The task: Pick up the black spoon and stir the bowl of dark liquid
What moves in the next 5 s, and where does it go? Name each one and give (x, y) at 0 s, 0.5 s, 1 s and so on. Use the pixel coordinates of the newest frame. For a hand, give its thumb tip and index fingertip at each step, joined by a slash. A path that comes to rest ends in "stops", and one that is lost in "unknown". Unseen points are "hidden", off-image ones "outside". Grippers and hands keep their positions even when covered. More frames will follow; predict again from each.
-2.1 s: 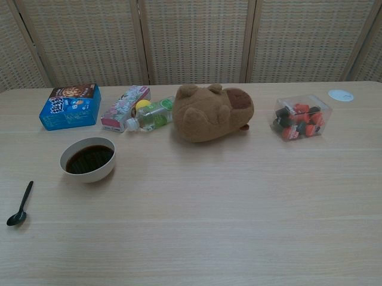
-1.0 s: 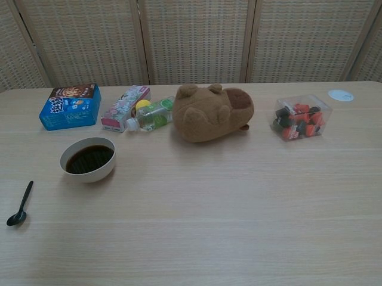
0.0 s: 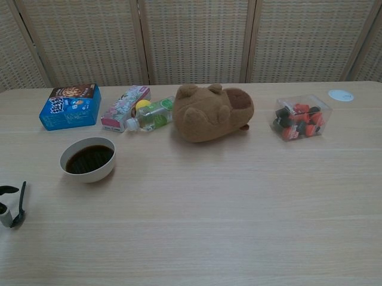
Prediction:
black plastic spoon: (20, 208) (15, 214) (20, 217) (20, 217) (20, 217) (20, 217) (21, 214) (23, 210) (24, 208) (26, 203) (25, 204)
five-fingered robot hand: (0, 224)/(9, 225) (0, 220)/(26, 217) (0, 218)/(30, 206) outside (0, 228)/(8, 194) (2, 228)/(17, 195) (9, 220)/(25, 189) (18, 212)/(30, 184) (17, 214)/(24, 197) (20, 205)/(25, 197) (18, 205)/(23, 199)

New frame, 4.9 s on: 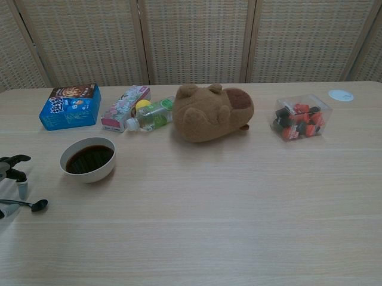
black plastic spoon: (25, 204) (26, 203) (26, 203) (25, 198) (20, 179) (21, 139) (45, 127) (70, 132) (92, 143) (92, 152) (93, 150)
five-fingered robot hand: (18, 205)/(23, 198) (16, 205)/(20, 199) (17, 204)/(20, 198) (15, 202)/(17, 196) (10, 183)/(10, 177) (11, 138)/(12, 133) (35, 120)/(36, 118) (64, 120)/(66, 117) (87, 130)/(89, 126) (87, 140)/(89, 136) (87, 137)/(89, 133)

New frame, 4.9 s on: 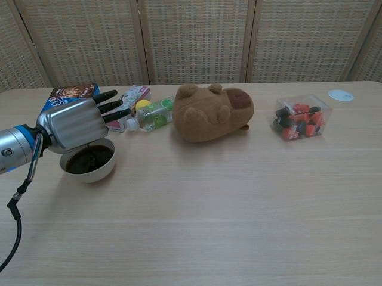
black plastic spoon: (90, 151) (105, 147) (98, 155) (94, 150) (104, 153) (94, 151) (95, 153) (89, 151) stops
five-fingered robot hand: (85, 138)/(87, 134) (97, 135)/(100, 131) (92, 142)/(94, 138) (88, 137)/(90, 133) (97, 142)/(99, 138) (87, 139)/(89, 136) (90, 141)/(91, 137) (82, 140)/(84, 136) (75, 137)/(78, 133) (77, 138)/(87, 129) (70, 136)/(105, 107)

